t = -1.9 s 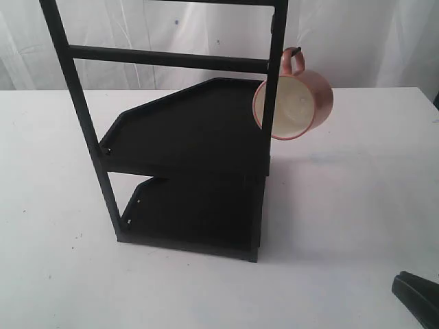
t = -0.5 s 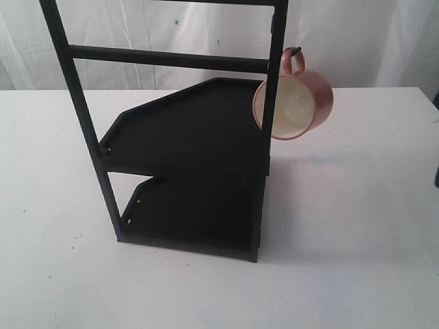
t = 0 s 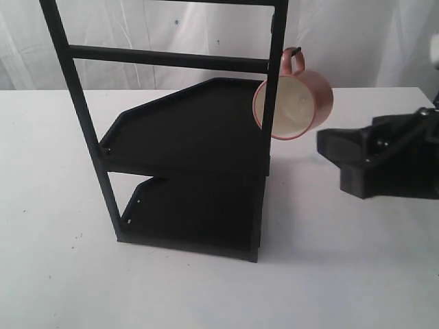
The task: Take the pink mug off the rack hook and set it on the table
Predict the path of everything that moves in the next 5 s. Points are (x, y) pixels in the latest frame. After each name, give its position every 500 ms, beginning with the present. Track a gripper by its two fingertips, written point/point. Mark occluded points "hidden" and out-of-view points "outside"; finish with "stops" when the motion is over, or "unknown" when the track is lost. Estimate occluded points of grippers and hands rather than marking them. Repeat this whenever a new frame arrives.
pink mug: (293, 102) (293, 102) (293, 102) (299, 100) (292, 101) (303, 95) (303, 93) (303, 91) (333, 144) (364, 197) (368, 235)
robot's right gripper: (315, 141)/(368, 126) (303, 111)/(353, 100) (285, 106)/(331, 97) (311, 100)/(357, 93) (293, 100)/(336, 93) (296, 94)/(323, 90) (303, 92)/(312, 90) (307, 84)/(316, 82) (335, 77)/(345, 75) (419, 159)/(430, 155) (362, 234)/(370, 229)

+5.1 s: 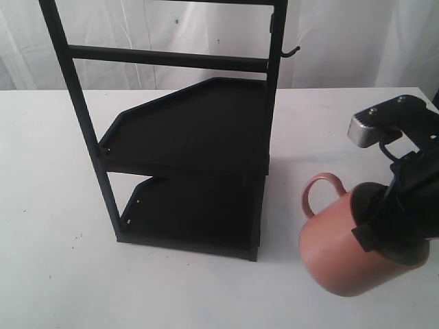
pink mug: (360, 239) (372, 254) (372, 256) (362, 262) (359, 264) stops
robot's right gripper: (355, 234)/(363, 229) (371, 249)/(378, 244) (376, 254)/(384, 249) (367, 260)/(374, 256) (361, 262)/(376, 254) (361, 227)/(388, 212) (423, 129)/(423, 129) outside outside outside outside

